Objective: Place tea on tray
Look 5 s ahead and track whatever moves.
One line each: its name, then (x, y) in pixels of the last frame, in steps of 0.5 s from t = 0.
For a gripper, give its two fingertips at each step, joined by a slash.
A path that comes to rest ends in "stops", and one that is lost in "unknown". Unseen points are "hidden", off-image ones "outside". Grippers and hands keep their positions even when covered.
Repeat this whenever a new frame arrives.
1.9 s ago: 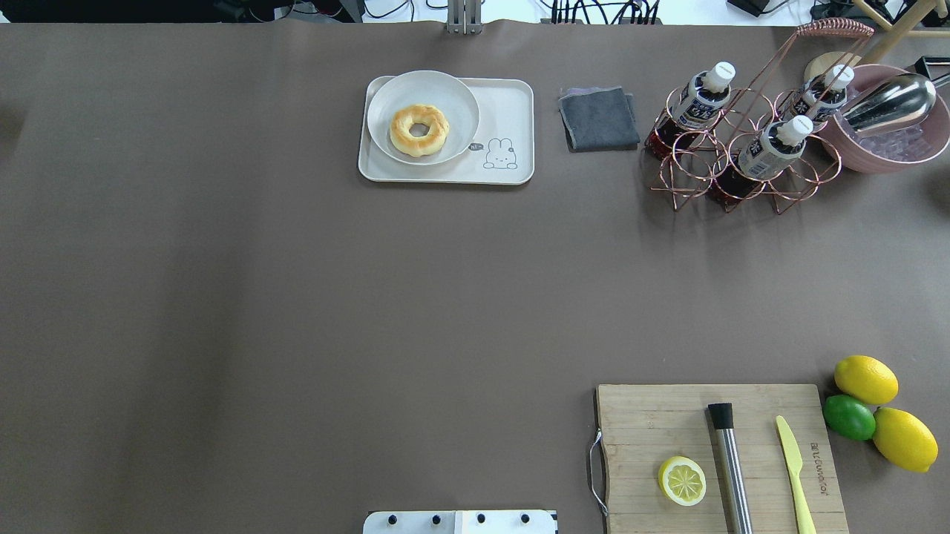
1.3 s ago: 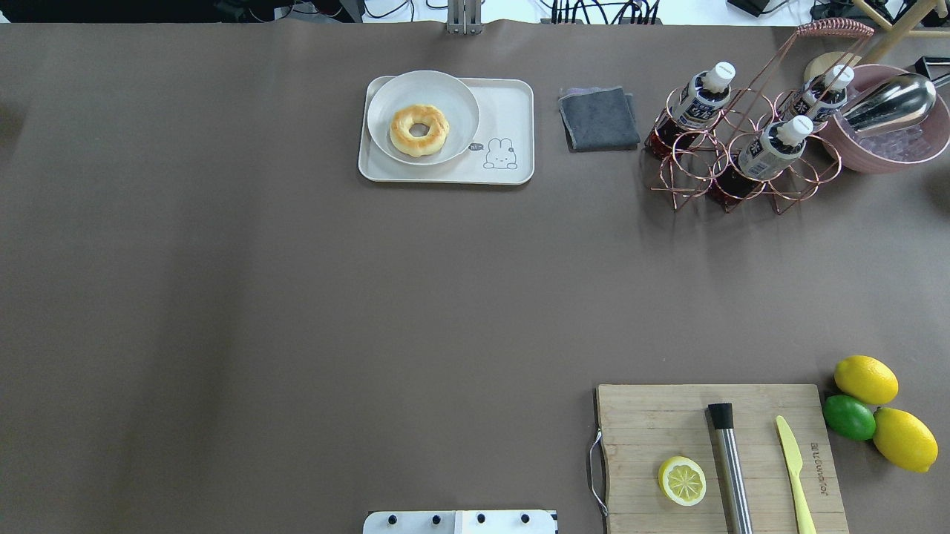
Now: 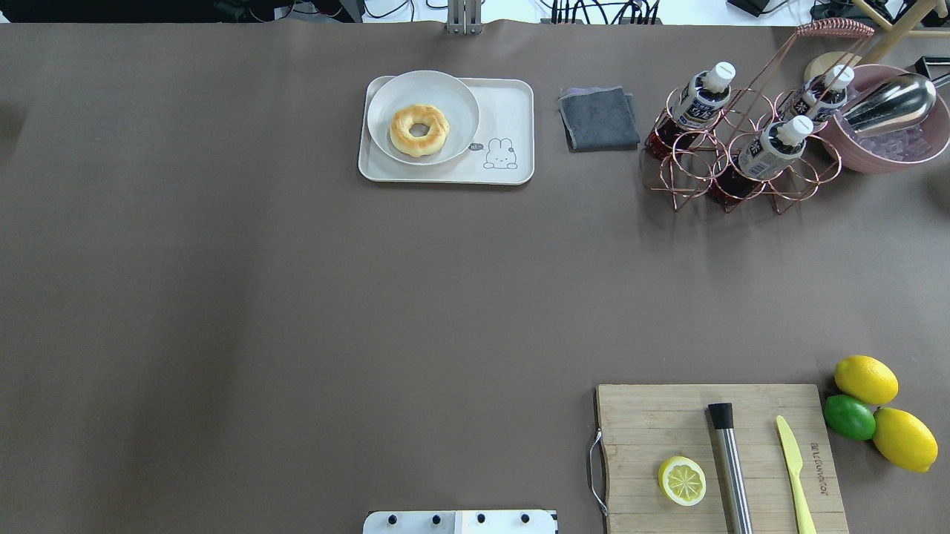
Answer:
tea bottle with white cap: (760, 162) (760, 162) (760, 162) (760, 162) (760, 162) (760, 162) (760, 162) (760, 162) (765, 156) (792, 122) (745, 113)
robot's right gripper: outside outside (857, 155)/(923, 145) (778, 129)/(839, 123) (774, 132)/(832, 130) (769, 135)/(814, 134) (768, 137)/(807, 136) (778, 139)/(799, 138) (799, 114)/(821, 114) (852, 64)/(875, 67) (807, 44)/(835, 48)

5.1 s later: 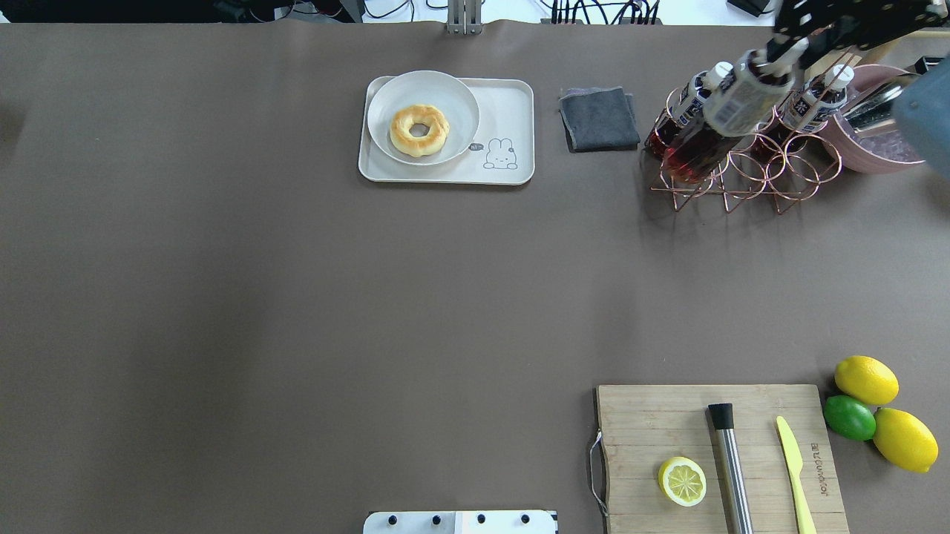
tea bottle with white cap: (732, 113) (603, 191) (461, 282) (442, 294) (442, 297) stops
robot's left gripper: outside outside outside outside outside outside outside (89, 155)/(146, 156) (266, 204)/(333, 200) (371, 270)/(442, 267) (391, 272)/(461, 270)
robot's right gripper: (762, 59)/(790, 64) (555, 183)/(581, 188) (447, 251)/(472, 256) (428, 270)/(452, 275) (427, 273)/(453, 278) (408, 256)/(478, 269) (493, 214)/(565, 223) (643, 208)/(709, 203) (822, 219)/(881, 208) outside outside

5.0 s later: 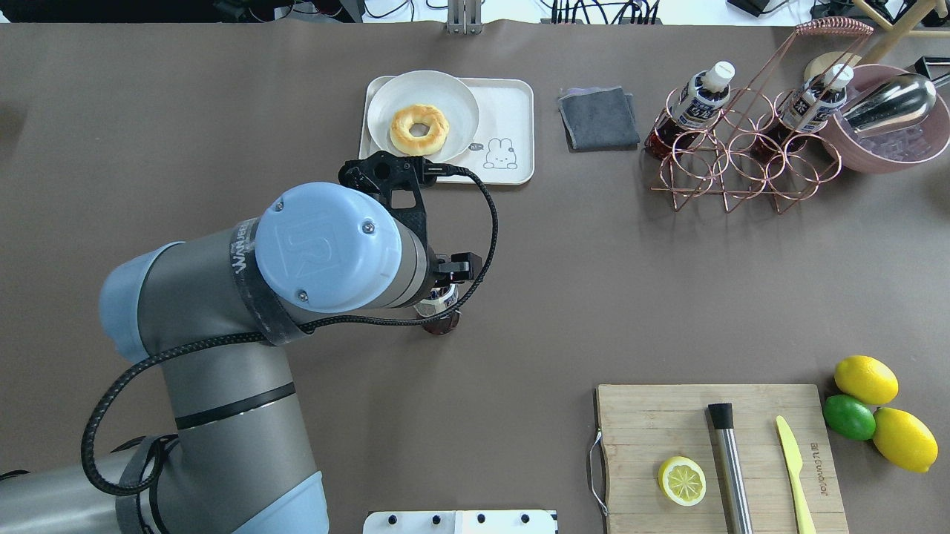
tea bottle with white cap: (435, 298) (435, 298) (435, 298) (435, 298) (435, 298) (435, 298) (435, 298) (460, 267) (479, 217) hidden hidden
robot's left gripper: (391, 273)/(461, 271) (397, 274)/(461, 273) (412, 284)/(469, 284) (424, 284)/(456, 284) (418, 275)/(452, 274) (414, 266)/(446, 266) (423, 266)/(447, 266) (438, 229)/(464, 228) (494, 136)/(519, 134) (511, 61)/(534, 60) (512, 54)/(533, 53)

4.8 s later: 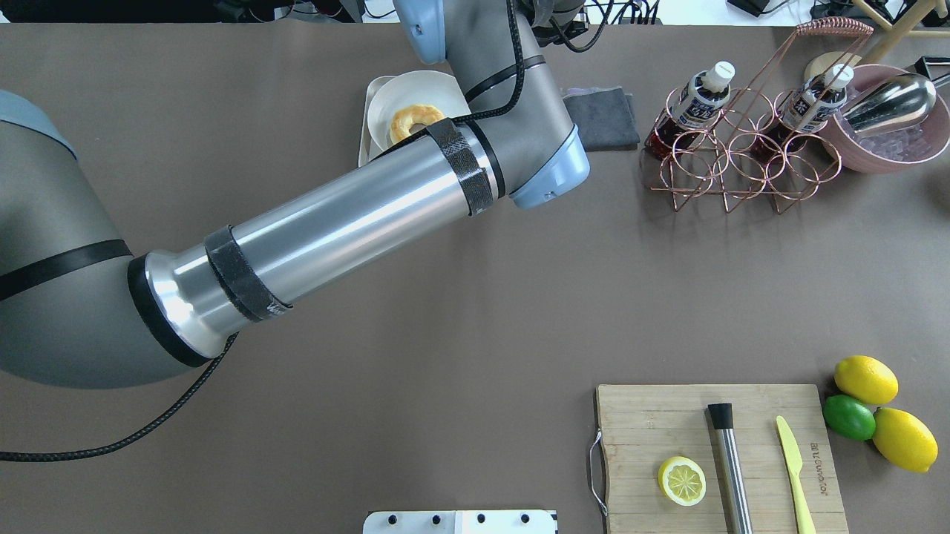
robot's left gripper: (514, 51)/(536, 50) (511, 58)/(532, 57) (512, 57)/(540, 57) (492, 36)/(555, 34) (373, 67)/(439, 73) (159, 103)/(228, 126) outside/(31, 189) outside outside outside outside

